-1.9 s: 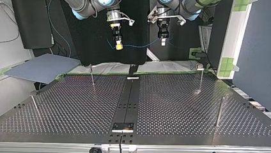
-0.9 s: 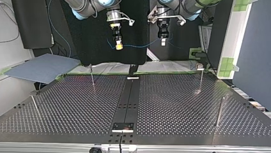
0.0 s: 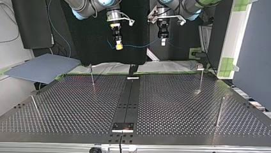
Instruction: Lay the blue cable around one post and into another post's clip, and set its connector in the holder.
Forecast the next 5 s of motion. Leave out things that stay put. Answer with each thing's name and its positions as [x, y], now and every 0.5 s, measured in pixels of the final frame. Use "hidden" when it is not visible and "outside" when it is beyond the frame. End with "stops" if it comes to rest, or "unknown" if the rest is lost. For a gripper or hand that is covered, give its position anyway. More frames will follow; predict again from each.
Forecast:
blue cable: [143, 46] [143, 46] [144, 46] [146, 44] [147, 40] [144, 43] [146, 50] [148, 57] [154, 64] [164, 70] [174, 77]
robot's left gripper: [163, 45] [163, 45] [163, 45] [163, 45] [163, 44] [160, 45] [164, 49] [170, 59] [184, 65] [198, 73] [218, 81]
robot's right gripper: [119, 46] [119, 46] [119, 46] [125, 43] [125, 38] [123, 39] [123, 47] [122, 57] [127, 65] [131, 71] [135, 77]

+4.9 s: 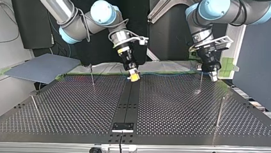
blue cable: [173, 75] [180, 83] [187, 89] [194, 93] [196, 96] [196, 100] [192, 101] [184, 104] [181, 104] [180, 104] [174, 104]
robot's left gripper: [215, 79] [228, 88] [238, 101] [258, 111] [254, 118] [255, 118] [246, 118] [236, 117] [232, 116] [232, 113] [223, 113]
robot's right gripper: [135, 76] [137, 83] [139, 90] [140, 93] [147, 95] [146, 97] [142, 98] [135, 100] [132, 99] [129, 98] [124, 96]

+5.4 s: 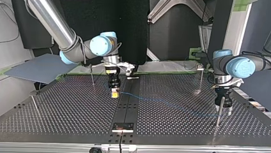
blue cable: [170, 104] [164, 101] [160, 98] [159, 92] [157, 87] [155, 81] [155, 80] [155, 79] [154, 78] stops
robot's right gripper: [116, 93] [108, 86] [100, 78] [98, 64] [94, 48] [89, 51] [83, 52] [81, 46] [81, 53] [78, 54] [75, 58]

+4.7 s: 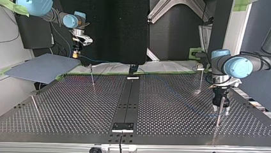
robot's left gripper: [221, 112] [222, 112] [221, 111] [220, 111] [220, 111] [220, 111] [216, 110] [219, 109] [224, 107] [224, 104] [226, 105]
robot's right gripper: [77, 55] [73, 60] [75, 60] [76, 62] [72, 62] [73, 59] stops

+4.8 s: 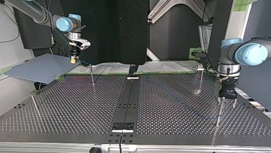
robot's left gripper: [228, 105] [228, 103] [222, 93] [204, 77] [192, 69] [183, 75] [172, 74] [163, 65] [153, 59] [136, 53] [133, 54]

